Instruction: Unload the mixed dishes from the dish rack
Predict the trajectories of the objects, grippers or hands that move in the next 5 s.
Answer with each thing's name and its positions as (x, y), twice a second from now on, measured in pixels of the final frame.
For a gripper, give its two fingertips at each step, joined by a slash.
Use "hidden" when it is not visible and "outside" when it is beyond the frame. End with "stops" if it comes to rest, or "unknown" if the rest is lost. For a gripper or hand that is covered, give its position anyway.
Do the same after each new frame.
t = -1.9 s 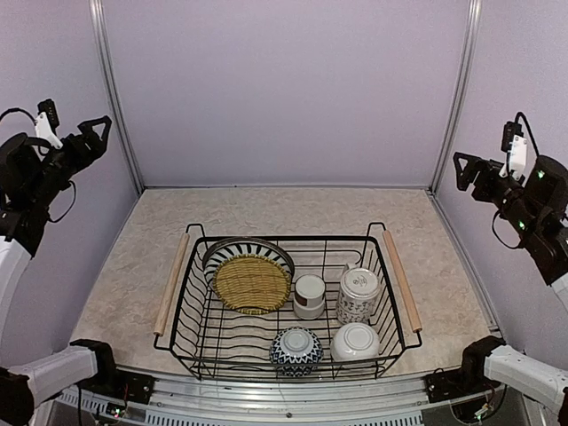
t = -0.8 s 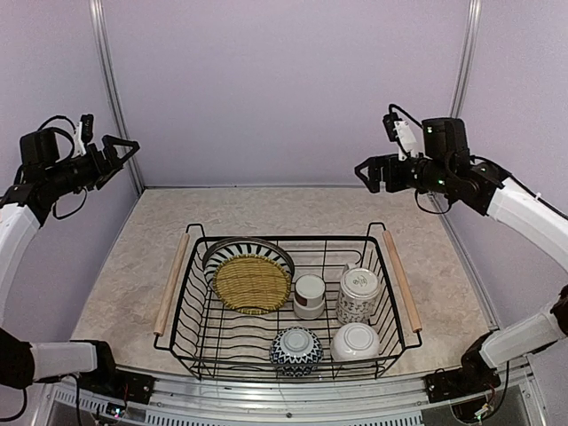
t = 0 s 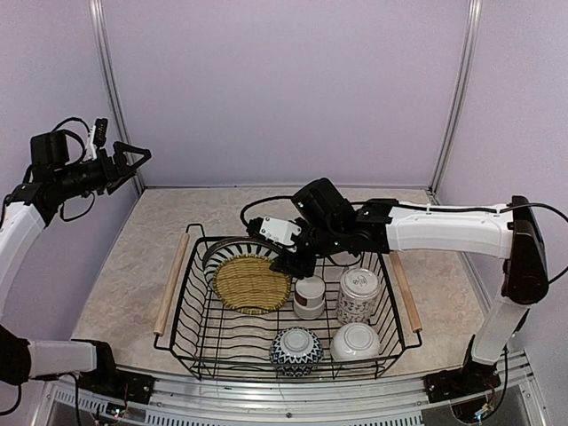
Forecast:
gray reindeer plate: (248, 265) (248, 265) (248, 265) (249, 264) (249, 263) (249, 263) (249, 261) (251, 255) (252, 254) (255, 253) (261, 239)
robot's left gripper: (135, 169)/(149, 154) (139, 173)/(154, 158) (149, 184)/(164, 167) (158, 193)/(174, 176) (174, 227)/(199, 213) (183, 246)/(196, 239) (195, 239)/(200, 236) (197, 232)/(202, 229) (177, 212)/(203, 201) (146, 152)/(172, 133) (157, 162)/(182, 150)
robot's right gripper: (272, 269)/(278, 245) (273, 259)/(283, 230) (273, 246)/(282, 226) (276, 245)/(283, 232) (275, 246)/(282, 231) (271, 243)/(277, 231) (270, 245)/(274, 235) (268, 241)/(271, 231) (264, 242)/(264, 240) (266, 240)/(266, 239) (277, 223)/(278, 221)

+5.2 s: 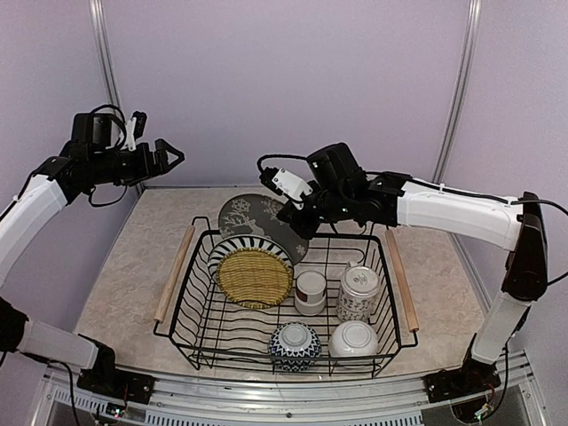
gray reindeer plate: (264, 231) (283, 192) (360, 151) (409, 164) (415, 192) (400, 210) (399, 214) stops
robot's left gripper: (157, 167)/(183, 157) (150, 159)/(174, 148) (147, 158)/(170, 144) (151, 158)/(172, 144) (148, 158)/(168, 142) (147, 158)/(167, 141) (143, 154)/(162, 138) (139, 153)/(157, 135) (140, 157)/(154, 131) (135, 156)/(145, 126) (137, 161)/(148, 134)
robot's right gripper: (281, 214)/(281, 213) (306, 178)/(307, 177) (387, 146)/(388, 147) (433, 171)/(433, 173) (434, 198)/(434, 199) (417, 220)/(417, 220) (419, 210)/(424, 228) (429, 204)/(449, 225) (416, 191)/(446, 199) (398, 156)/(430, 163) (329, 165)/(362, 160)

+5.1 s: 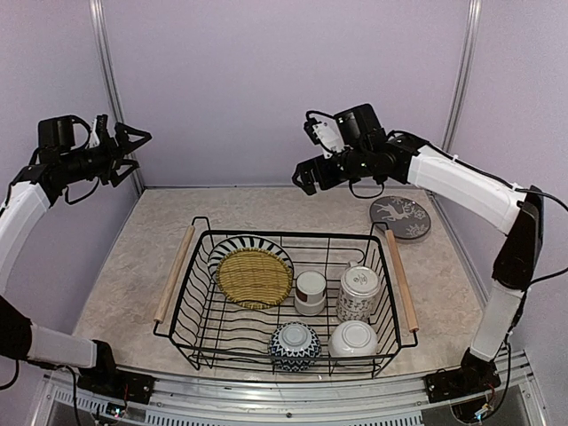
black and white striped plate: (250, 264) (250, 264) (250, 264) (250, 264) (250, 264) (250, 264) (250, 263) (252, 262) (255, 258) (261, 237) (277, 208)
robot's left gripper: (137, 162)/(149, 136) (137, 162)/(150, 137) (141, 162)/(153, 138) (143, 162)/(155, 138) (144, 162)/(156, 138) (145, 162)/(157, 138) stops
robot's right gripper: (294, 180)/(325, 168) (248, 224)/(273, 198) (246, 228)/(260, 210) (252, 242)/(262, 228) (256, 243)/(261, 234) (253, 250)/(258, 240) (254, 249)/(256, 245) (254, 249)/(256, 246) (259, 243)/(260, 239) (267, 224)/(269, 220) (286, 194)/(288, 191)

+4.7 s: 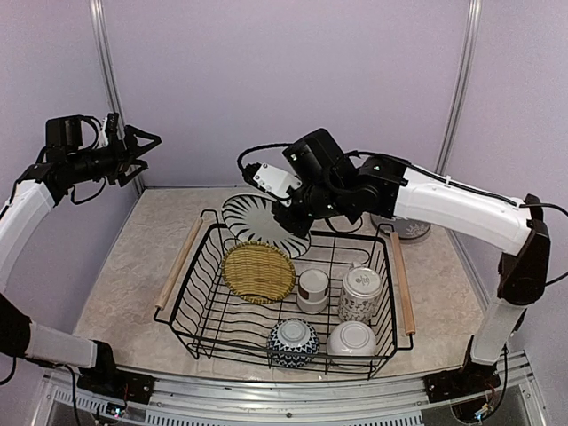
black and white striped plate: (266, 226) (286, 191) (364, 176) (446, 169) (427, 212) (408, 209) (404, 210) (402, 211) (407, 216) stops
robot's left gripper: (147, 163)/(160, 140) (152, 164)/(165, 142) (153, 164)/(166, 142) (154, 164)/(167, 142) (154, 165)/(167, 143) (155, 166)/(168, 143) (155, 166)/(168, 143) (156, 166)/(169, 143) (155, 166)/(169, 143) (147, 167)/(163, 144) (117, 171)/(137, 145)
robot's right gripper: (274, 211)/(276, 208) (307, 180)/(310, 177) (410, 146)/(413, 147) (462, 175)/(464, 178) (439, 218)/(439, 220) (424, 215)/(424, 218) (419, 217)/(420, 220) (417, 209)/(420, 219) (414, 209)/(430, 228) (418, 218)/(444, 230) (419, 216)/(449, 222)

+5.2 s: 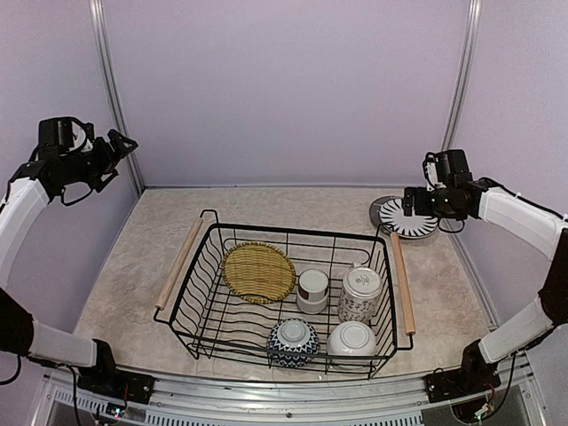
yellow woven plate: (258, 272) (258, 272) (258, 272) (258, 272) (258, 272) (258, 272) (257, 272) (258, 265) (259, 249) (286, 202) (369, 162)
robot's left gripper: (116, 171)/(135, 144) (126, 169)/(140, 142) (133, 168)/(147, 142) (134, 168)/(148, 143) (136, 169)/(150, 143) (139, 171)/(153, 145) (141, 172)/(155, 146) stops
robot's right gripper: (403, 204)/(435, 206) (366, 166)/(399, 163) (281, 196)/(312, 177) (259, 245)/(279, 223) (259, 261)/(271, 245) (262, 264)/(266, 258) (264, 260)/(265, 259) (264, 257)/(265, 255) (269, 236)/(270, 235) (294, 195)/(294, 194) (395, 158)/(396, 158)

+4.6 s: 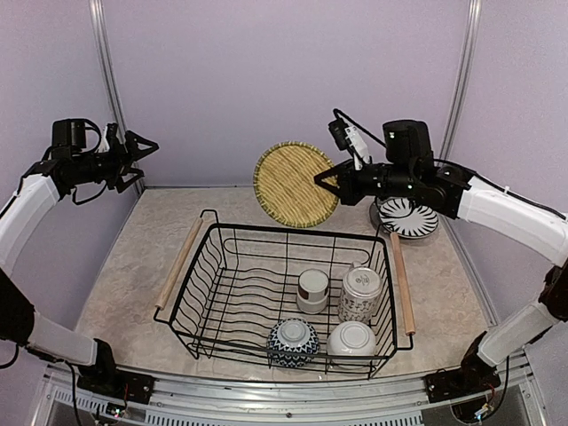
yellow woven plate: (296, 185) (397, 153) (404, 173) (410, 194) (409, 207) (405, 207) (401, 209) stops
robot's right gripper: (316, 179)/(317, 178) (415, 160)/(416, 160) (456, 182)/(457, 183) (434, 205)/(435, 206) (421, 211)/(422, 212) (419, 211)/(419, 211) (413, 212)/(415, 215) (411, 217)/(418, 225) (417, 206)/(434, 219) (402, 192)/(430, 200) (353, 178)/(383, 170)

